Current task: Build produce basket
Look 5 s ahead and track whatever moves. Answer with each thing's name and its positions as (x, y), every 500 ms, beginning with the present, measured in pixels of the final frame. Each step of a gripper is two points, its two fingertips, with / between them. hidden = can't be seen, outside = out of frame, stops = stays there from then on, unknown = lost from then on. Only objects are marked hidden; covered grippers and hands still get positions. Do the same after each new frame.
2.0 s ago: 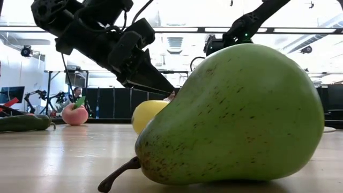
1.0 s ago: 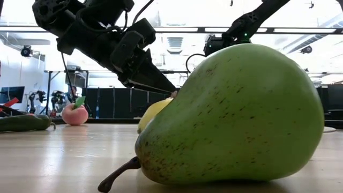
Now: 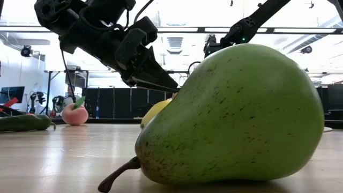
robot's left gripper: (172, 89)/(175, 86) (173, 88)/(176, 84) (191, 59)/(198, 54) (211, 78)/(213, 77) (210, 92)/(210, 92) (212, 90)/(212, 90) (209, 50)/(209, 50) (162, 56)/(162, 56) (145, 73)/(145, 73) (143, 76)/(144, 75) (143, 76)/(144, 76)
robot's right gripper: (225, 114)/(227, 111) (232, 105)/(231, 105) (223, 97)/(221, 100) (219, 96)/(217, 99) (220, 94)/(219, 97) (223, 97)/(223, 97) (227, 68)/(227, 73) (217, 55)/(218, 61) (178, 75)/(186, 75) (178, 97)/(186, 97) (181, 103)/(188, 103)

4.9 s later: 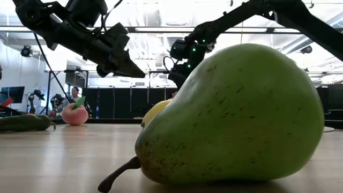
robot's left gripper: (143, 76)/(144, 76) (143, 76)/(144, 76) (143, 76)/(143, 76) (143, 76)/(143, 76) (144, 75)/(144, 75) (144, 75)/(144, 75) (144, 76)/(144, 76) (143, 65)/(143, 65) (86, 70)/(87, 70) (17, 89)/(19, 90) (36, 101)/(48, 103)
robot's right gripper: (181, 103)/(188, 103) (183, 102)/(186, 103) (180, 84)/(180, 84) (211, 52)/(211, 52) (253, 81)/(253, 81) (263, 99)/(263, 99) (260, 95)/(262, 95) (242, 76)/(248, 76) (215, 32)/(216, 39) (222, 63)/(224, 65) (234, 52)/(233, 54)

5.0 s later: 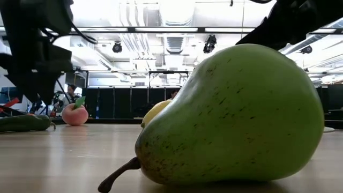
dark green cucumber: (21, 123) (22, 123) (34, 119) (82, 95) hidden hidden hidden hidden hidden hidden hidden
robot's left gripper: (36, 101)/(48, 103) (34, 117)/(46, 122) (45, 123)/(54, 127) (82, 107)/(85, 107) outside (259, 50)/(263, 46) (257, 75)/(262, 71) (250, 87)/(258, 83) (247, 77)/(255, 74) (215, 59)/(220, 57) (156, 58)/(160, 55)
robot's right gripper: (234, 52)/(233, 54) (237, 51)/(236, 53) (264, 24)/(260, 28) (319, 11)/(313, 15) outside outside outside outside outside (311, 2)/(309, 5) (308, 20)/(305, 23)

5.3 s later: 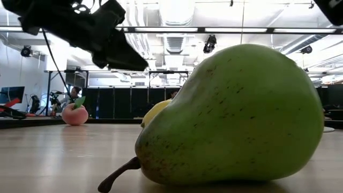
robot's left gripper: (144, 68)/(147, 64) (149, 86)/(153, 83) (150, 89)/(152, 86) (148, 89)/(149, 86) (145, 92)/(146, 89) (152, 84)/(154, 83) (166, 82)/(167, 81) stops
robot's right gripper: outside outside outside outside (233, 132)/(232, 135) (196, 70)/(204, 73) (209, 76)/(217, 80) (212, 105)/(221, 110) (212, 115)/(222, 120) (220, 110)/(230, 114) (222, 109)/(233, 112)

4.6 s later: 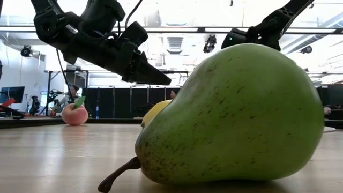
green pear: (236, 117) (236, 117) (236, 117) (236, 117) (236, 117) (236, 117) (236, 117) (245, 117) (251, 106) (242, 81) (234, 56)
robot's left gripper: (168, 82)/(169, 81) (168, 83)/(169, 81) (168, 83)/(169, 82) (167, 77)/(168, 75) (151, 71)/(143, 69) (87, 43)/(51, 17) (112, 139)/(83, 128) (158, 162)/(168, 166) (135, 68)/(135, 68) (207, 36)/(207, 36) (215, 47)/(215, 47)
robot's right gripper: (222, 110)/(232, 113) (221, 109)/(233, 113) (222, 101)/(235, 106) (221, 58)/(233, 64) (225, 8)/(233, 23) outside/(248, 0) outside outside outside outside outside/(342, 3)

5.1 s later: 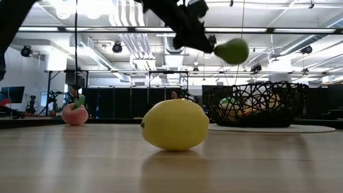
green pear: (232, 51) (236, 76) (241, 95) (244, 102) stops
robot's left gripper: (211, 52)/(211, 52) (218, 76)/(218, 76) (220, 87)/(220, 87) (221, 85)/(222, 85) (219, 56)/(220, 54) (189, 58)/(191, 56) (143, 67)/(145, 65) (91, 75)/(88, 73) outside outside outside
robot's right gripper: outside/(337, 5) (294, 5)/(295, 26) outside/(292, 12) outside/(293, 15) (291, 3)/(292, 24) (288, 22)/(292, 41) (276, 30)/(283, 45) (263, 27)/(270, 37) (262, 28)/(270, 39) (260, 43)/(269, 51) (260, 41)/(269, 51)

